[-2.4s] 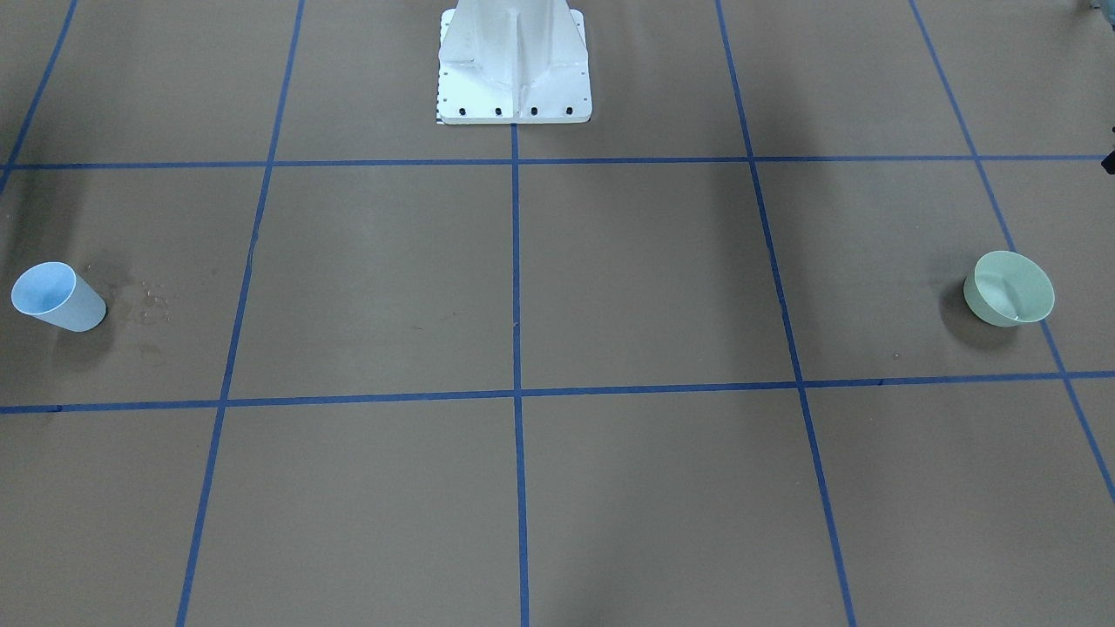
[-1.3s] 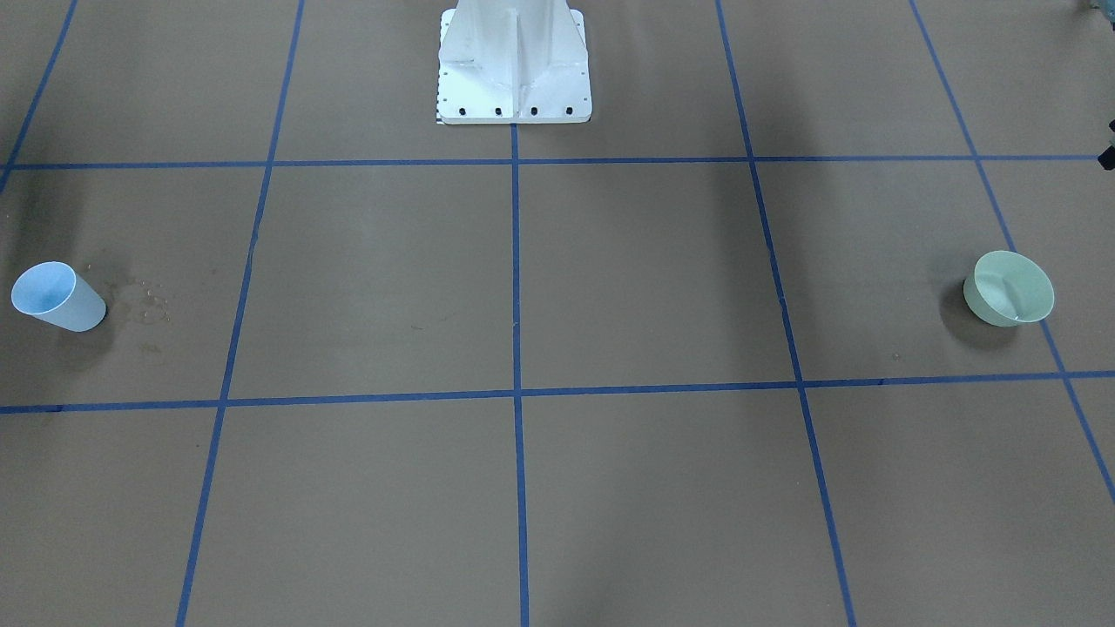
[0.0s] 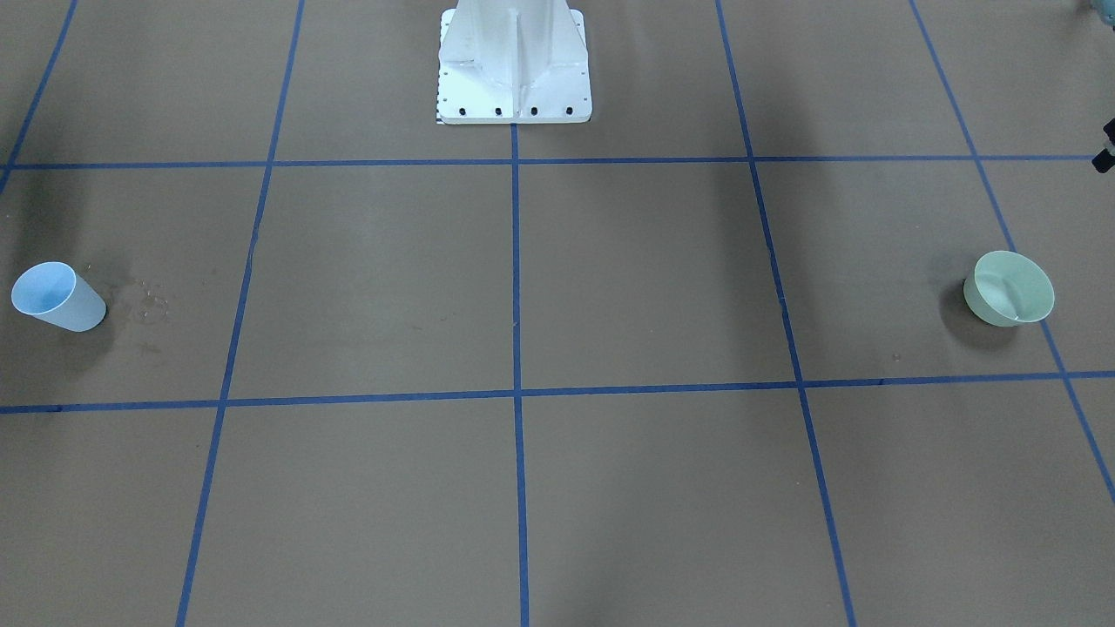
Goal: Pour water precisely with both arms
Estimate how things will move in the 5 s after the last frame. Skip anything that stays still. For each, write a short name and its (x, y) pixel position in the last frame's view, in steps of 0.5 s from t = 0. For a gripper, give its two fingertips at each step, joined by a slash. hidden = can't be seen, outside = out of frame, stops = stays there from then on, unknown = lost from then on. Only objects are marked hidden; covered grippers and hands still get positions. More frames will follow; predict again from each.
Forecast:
pale green bowl: (1009, 289) (1009, 289) (1009, 289) (1009, 289) (1009, 289) (997, 292) (928, 300) (715, 300) (540, 302) (522, 317) (514, 326)
robot's left gripper: outside/(1095, 172) outside/(1077, 195) outside/(1068, 236) (1096, 277)/(1038, 272) (1068, 294)/(1015, 288) (1041, 299)/(1021, 296) (967, 301)/(966, 301) (729, 279)/(728, 279) (570, 302)/(568, 302) (555, 316)/(554, 316) (552, 323)/(551, 323)

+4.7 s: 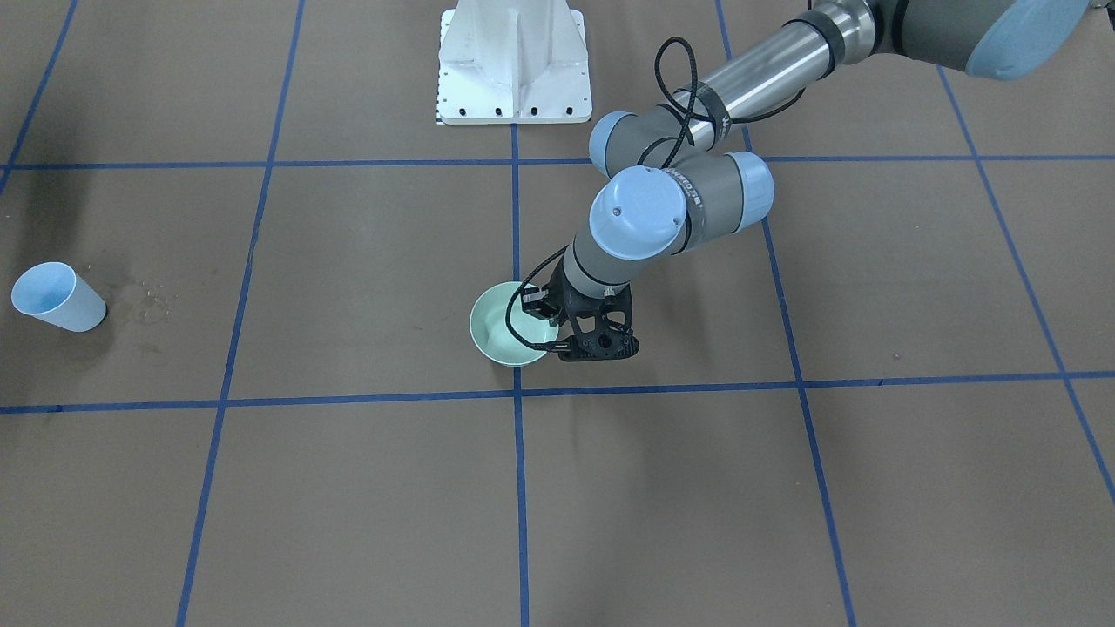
light blue cup: (59, 298) (59, 298) (59, 298) (59, 298) (59, 298) (59, 298) (59, 298) (59, 298) (59, 298) (61, 298) (99, 316)
robot's left gripper: (552, 320)/(551, 320) (553, 324)/(550, 324) (577, 309)/(522, 308) (608, 281)/(542, 278) (613, 279)/(547, 277) (616, 279)/(550, 277) (622, 276)/(556, 274) stops
robot's right gripper: outside outside outside outside outside (30, 233)/outside (58, 249)/outside (72, 259)/(10, 296) (82, 270)/(20, 306) (89, 276)/(29, 311) (102, 286)/(56, 316)

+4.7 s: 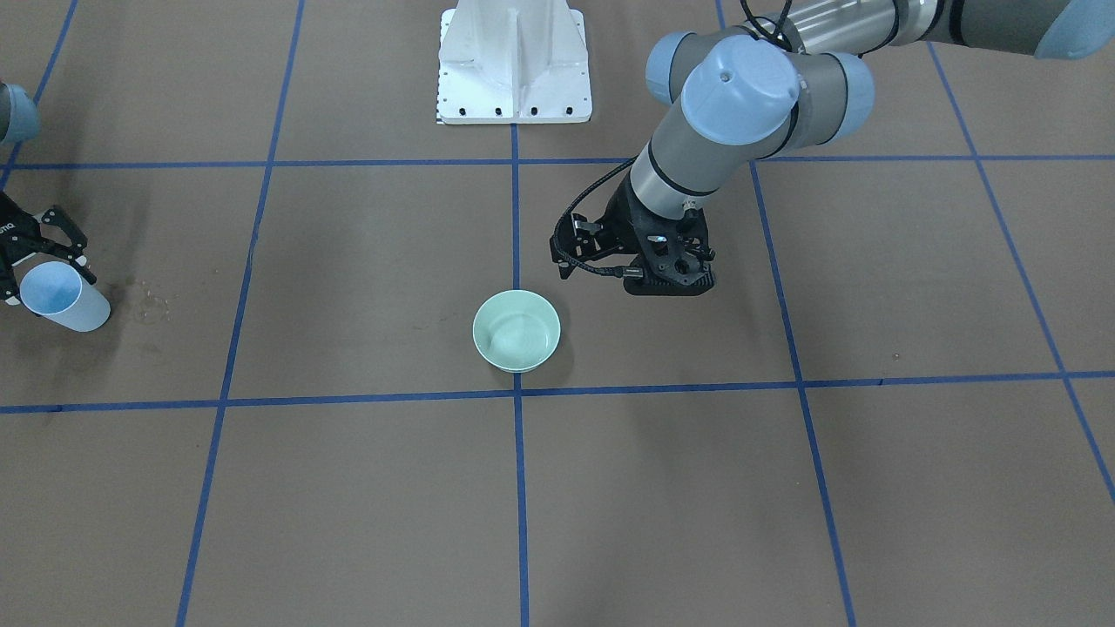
light blue cup: (66, 298) (130, 333) (206, 351) (310, 331) (414, 312) (462, 308) (459, 310) (454, 303) (450, 297) (422, 295) (346, 303)
robot's left gripper: (628, 274)/(563, 271) (639, 277)/(574, 276) (677, 289)/(613, 290) (713, 310)/(649, 314) (808, 325)/(746, 325) (855, 325)/(794, 323) (862, 323)/(801, 323) (869, 320)/(810, 320) (863, 311)/(806, 312) stops
robot's right gripper: (91, 279)/(37, 311) (132, 309)/(86, 338) (253, 341)/(202, 369) (403, 301)/(359, 322) (464, 284)/(429, 300) (475, 298)/(452, 315) (464, 291)/(455, 310) (456, 283)/(454, 301) (452, 287)/(454, 303) (458, 280)/(459, 294) (465, 280)/(441, 290)

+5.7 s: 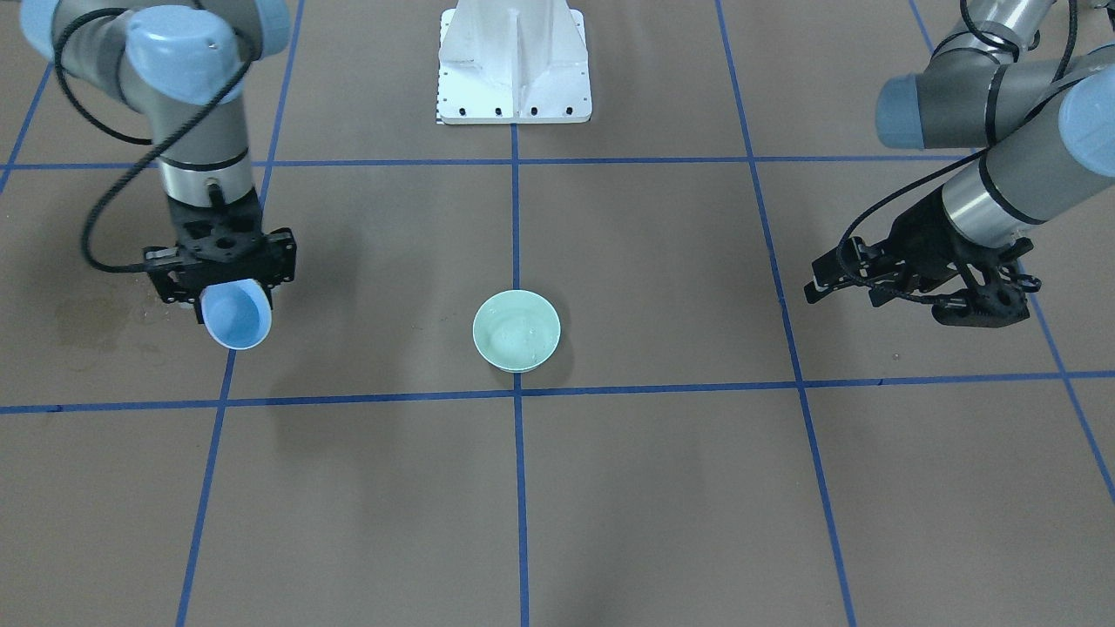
light blue cup: (237, 313) (177, 325) (117, 337) (72, 346) (82, 342) (90, 335) (96, 327) stops
robot's left gripper: (867, 301)/(808, 296) (860, 295)/(800, 290) (860, 294)/(800, 290) (858, 292)/(799, 288) (858, 291)/(798, 286) (857, 289)/(797, 284) (848, 287)/(789, 284) (814, 285)/(754, 284) (693, 277)/(632, 279) (598, 299)/(536, 302) (578, 321)/(526, 322)
robot's right gripper: (266, 303)/(208, 315) (173, 313)/(114, 317) (116, 333)/(64, 334) (100, 344)/(51, 343) (115, 341)/(68, 338) (118, 335)/(59, 331) (96, 289)/(32, 287) (86, 249)/(22, 250) outside outside outside

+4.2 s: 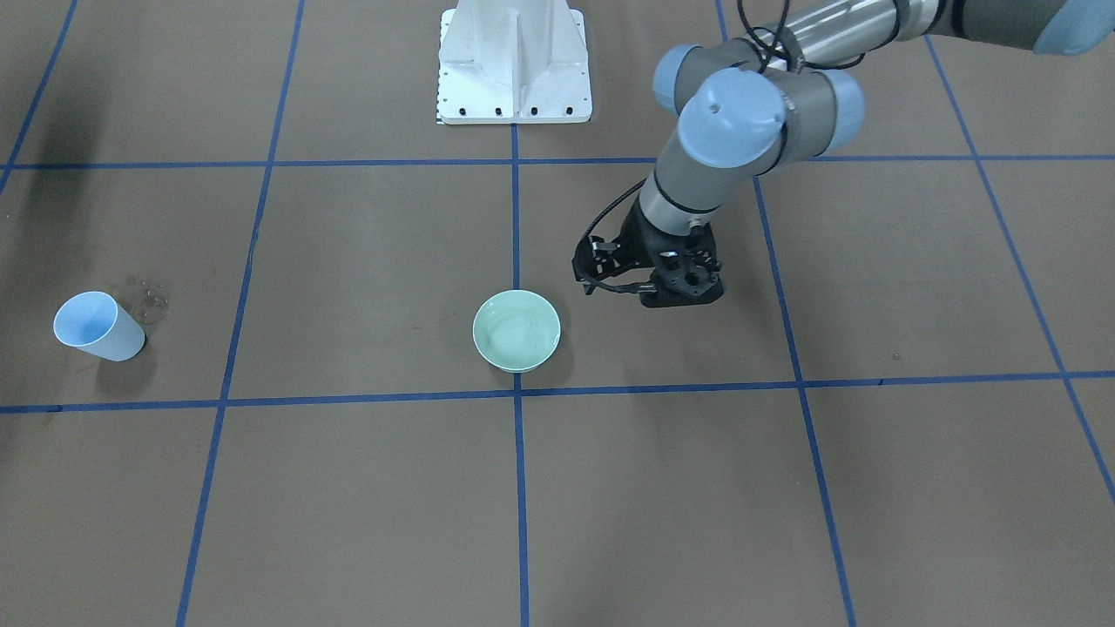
pale green bowl: (516, 331) (516, 330) (516, 330) (586, 318) (739, 295) (872, 276) (903, 280) (916, 282) stops
robot's left gripper: (650, 285)/(589, 288) (586, 309)/(526, 311) (567, 324)/(535, 325) (584, 327)/(583, 327) (797, 296)/(796, 295) (914, 279)/(913, 279) (955, 283)/(953, 283) (1023, 285)/(973, 276) outside/(1081, 255) outside outside

